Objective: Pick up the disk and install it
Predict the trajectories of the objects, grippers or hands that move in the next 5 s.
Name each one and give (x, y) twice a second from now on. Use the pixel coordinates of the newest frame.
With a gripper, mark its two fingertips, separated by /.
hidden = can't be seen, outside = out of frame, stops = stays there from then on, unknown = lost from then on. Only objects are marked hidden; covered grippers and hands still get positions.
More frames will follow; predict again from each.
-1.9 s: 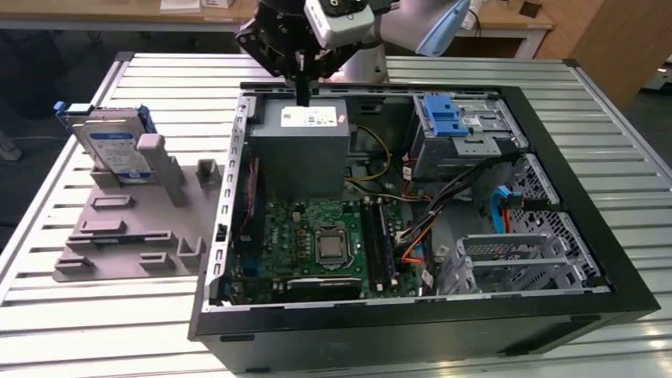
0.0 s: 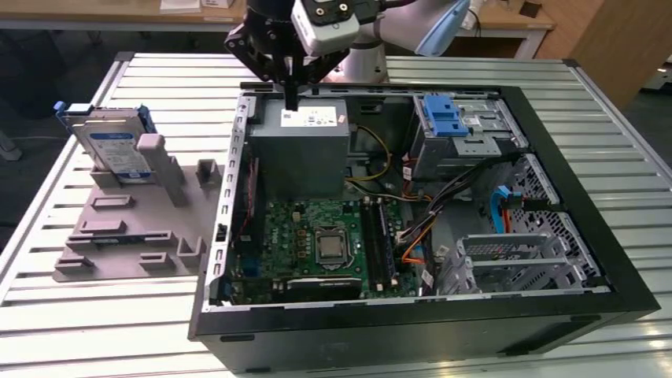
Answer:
gripper: (292, 107)/(292, 107) (291, 107)/(291, 107) (290, 107)/(290, 107) (290, 107)/(289, 107) (289, 108)/(288, 108) (288, 108)/(287, 108) (286, 108)/(285, 108) (284, 108)/(284, 108) (283, 108)/(283, 108) (277, 111)/(276, 111) (275, 112)/(275, 112)

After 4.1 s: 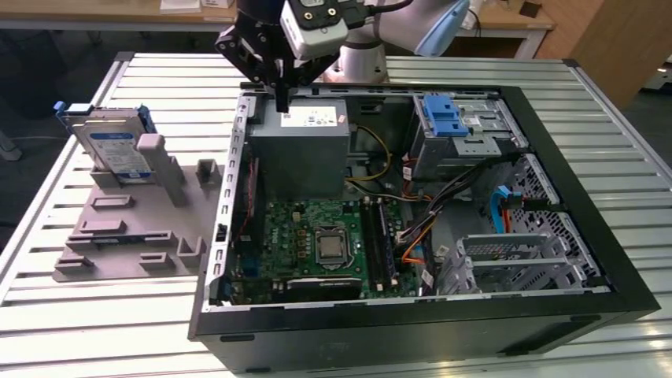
gripper: (283, 108)/(282, 108) (276, 112)/(276, 112) (275, 112)/(274, 112) (273, 112)/(272, 112) (267, 112)/(267, 112) (257, 109)/(256, 109) (242, 106)/(241, 106) (226, 103)/(226, 103) (212, 98)/(211, 98) (201, 92)/(200, 92) (194, 90)/(193, 90)

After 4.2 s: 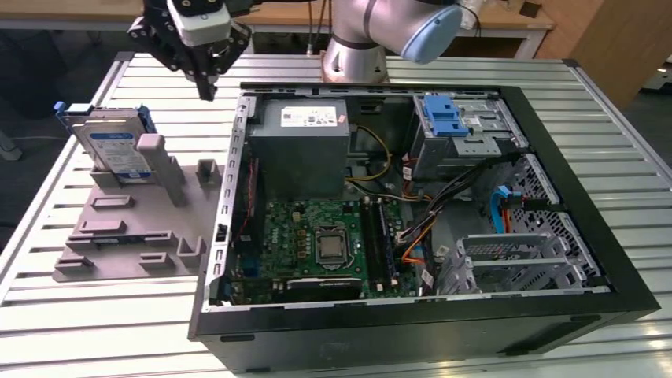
gripper: (207, 96)/(207, 96) (197, 90)/(196, 90) (194, 90)/(193, 90) (192, 90)/(191, 90) (191, 90)/(191, 90) (189, 90)/(188, 90) stops

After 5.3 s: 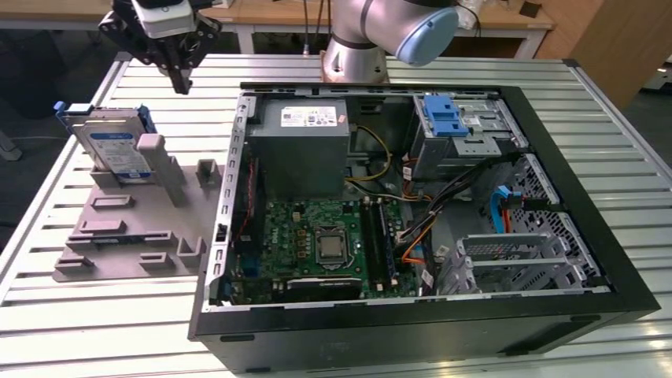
gripper: (183, 90)/(183, 90) (182, 90)/(182, 90) (180, 90)/(180, 90) (180, 90)/(180, 90) (177, 90)/(176, 90) (172, 90)/(171, 90) (167, 90)/(167, 90) (163, 90)/(162, 90) stops

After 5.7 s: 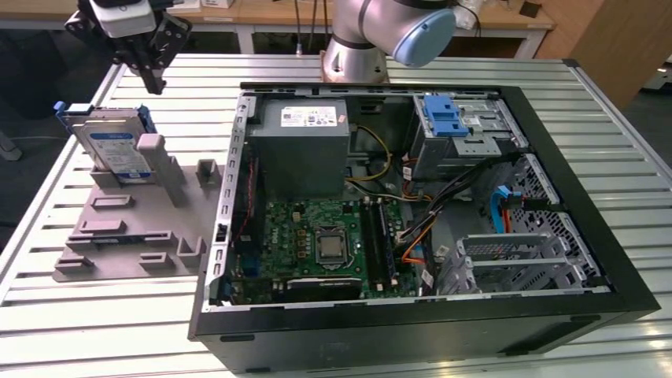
gripper: (156, 90)/(156, 90) (154, 90)/(153, 90) (152, 90)/(151, 90) (151, 90)/(151, 90) (150, 90)/(150, 90) (148, 90)/(148, 90) (146, 90)/(145, 90) (142, 90)/(141, 90) (124, 90)/(124, 90) (107, 90)/(106, 90) (91, 90)/(90, 90)

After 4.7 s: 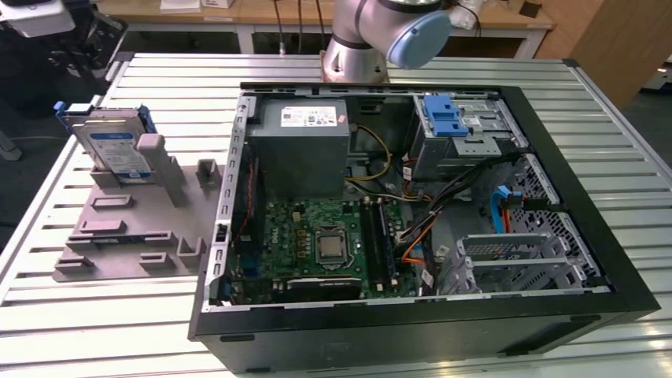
gripper: (100, 90)/(99, 90) (84, 90)/(84, 90) (75, 90)/(75, 90) stops

